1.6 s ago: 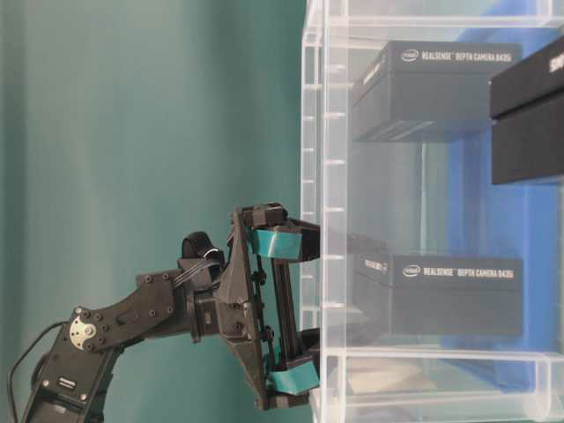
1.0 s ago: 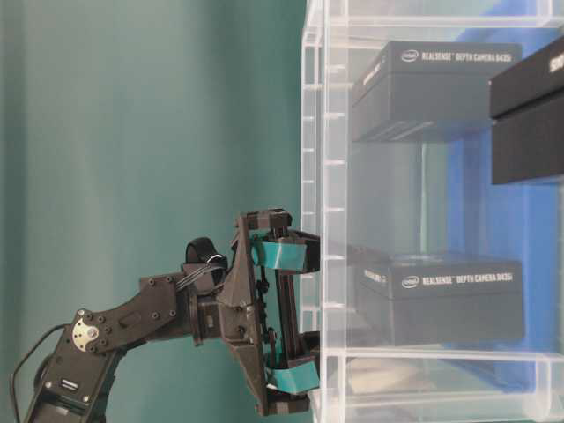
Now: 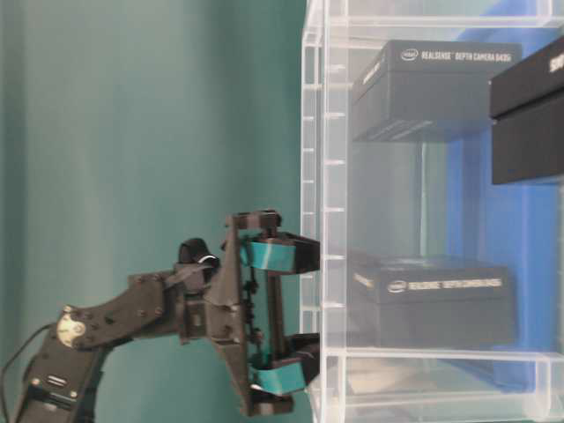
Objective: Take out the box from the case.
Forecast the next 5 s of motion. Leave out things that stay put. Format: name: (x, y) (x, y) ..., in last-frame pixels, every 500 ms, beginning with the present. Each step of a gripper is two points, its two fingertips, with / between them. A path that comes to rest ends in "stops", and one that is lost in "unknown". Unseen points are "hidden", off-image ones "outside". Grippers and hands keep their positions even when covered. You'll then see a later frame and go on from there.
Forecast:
black RealSense box: (429, 301) (332, 302) (234, 303) (174, 304) (175, 306) (175, 306) (170, 304) (162, 328) (153, 374) (146, 415) (267, 421)
left gripper: (384, 263)/(384, 334) (291, 263)/(291, 338) (199, 264)/(199, 343) (142, 265)/(142, 347) (143, 267)/(143, 348) (143, 267)/(143, 348) (138, 261)/(137, 349) (114, 285)/(113, 366) (76, 333)/(76, 397) (47, 377)/(46, 421) (181, 389)/(178, 421)

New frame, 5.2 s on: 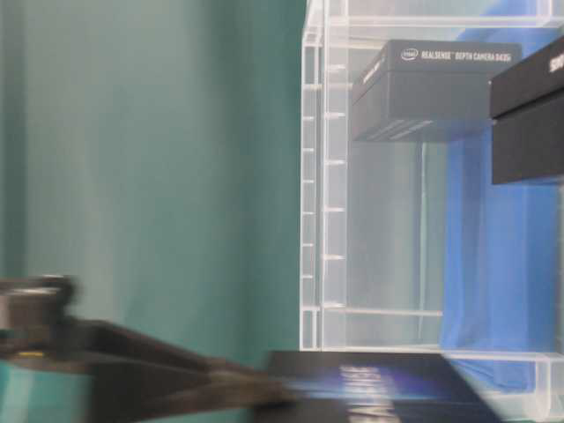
black RealSense box: (375, 421) (557, 421) (562, 421) stops
left gripper: (295, 395)/(291, 421) (504, 420)/(496, 421) (562, 409)/(557, 421) (562, 401)/(562, 421) (558, 392)/(556, 421) (446, 372)/(440, 421) (254, 337)/(253, 421) (197, 331)/(196, 421) outside outside outside

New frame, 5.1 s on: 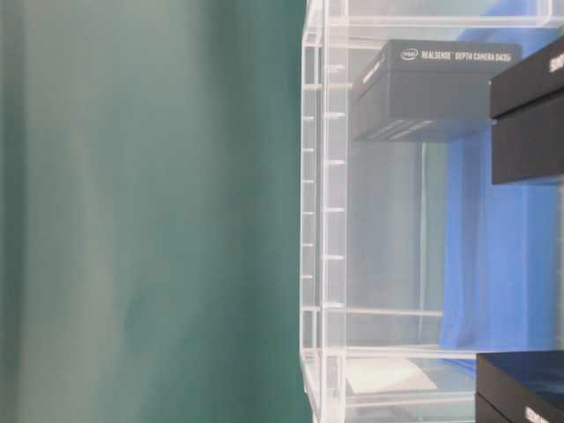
right gripper: outside outside outside (269, 0)/(269, 0) (275, 17)/(273, 42) (285, 46)/(281, 114) (292, 53)/(288, 131) (296, 54)/(293, 132) (310, 57)/(306, 135) (327, 60)/(322, 138) (348, 61)/(345, 138)

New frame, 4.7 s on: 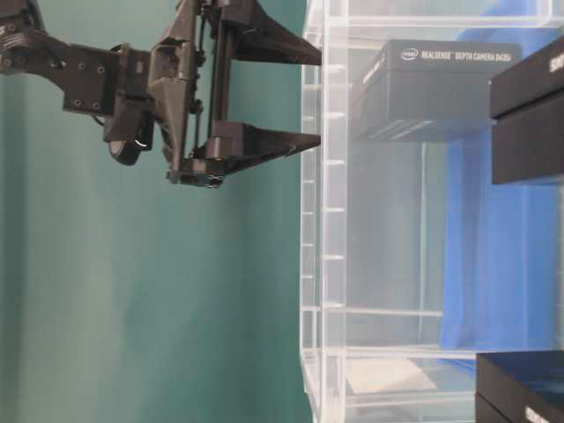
black RealSense box: (430, 93) (430, 93) (430, 93) (430, 93) (430, 93) (429, 95) (423, 94) (341, 76) (253, 75) (226, 68) (200, 62)
right gripper: (333, 61)/(329, 139) (358, 60)/(355, 137) (383, 60)/(382, 135) (392, 62)/(390, 134) (401, 64)/(398, 133) (399, 66)/(396, 136) (391, 65)/(388, 135) (303, 48)/(300, 121) (218, 47)/(217, 121) (194, 40)/(193, 115) (170, 34)/(169, 109)

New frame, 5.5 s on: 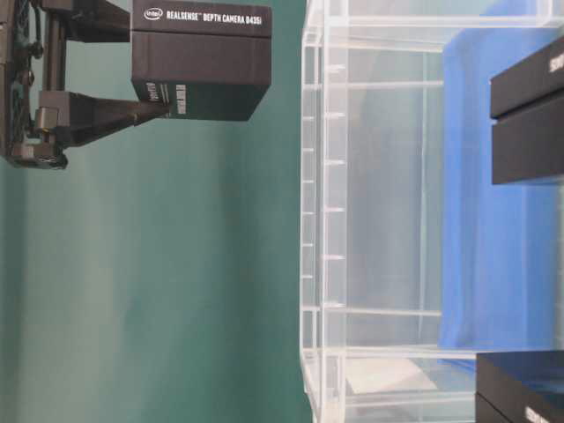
black RealSense box: (200, 62) (199, 55) (189, 32) (173, 10) (160, 0) (163, 0) hidden hidden hidden hidden hidden
right gripper: (170, 34)/(169, 109) (168, 29)/(167, 106) (150, 11)/(149, 79) (123, 0)/(122, 37) (101, 0)/(99, 0) outside (301, 0)/(301, 0) (449, 0)/(449, 0) (558, 0)/(558, 0) (522, 0)/(522, 0) (411, 0)/(411, 0)

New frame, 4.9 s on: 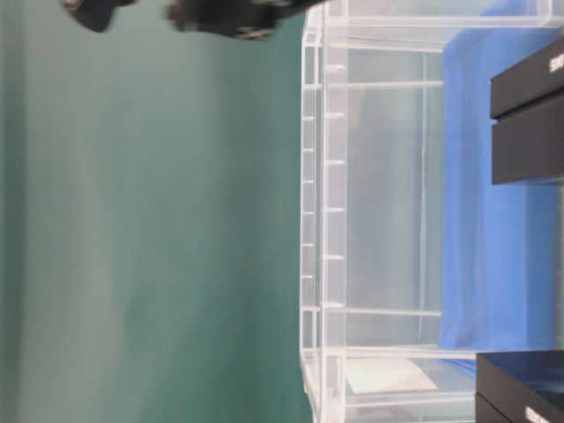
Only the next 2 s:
right gripper: (467, 0)/(467, 0) (220, 0)/(220, 0) outside outside outside

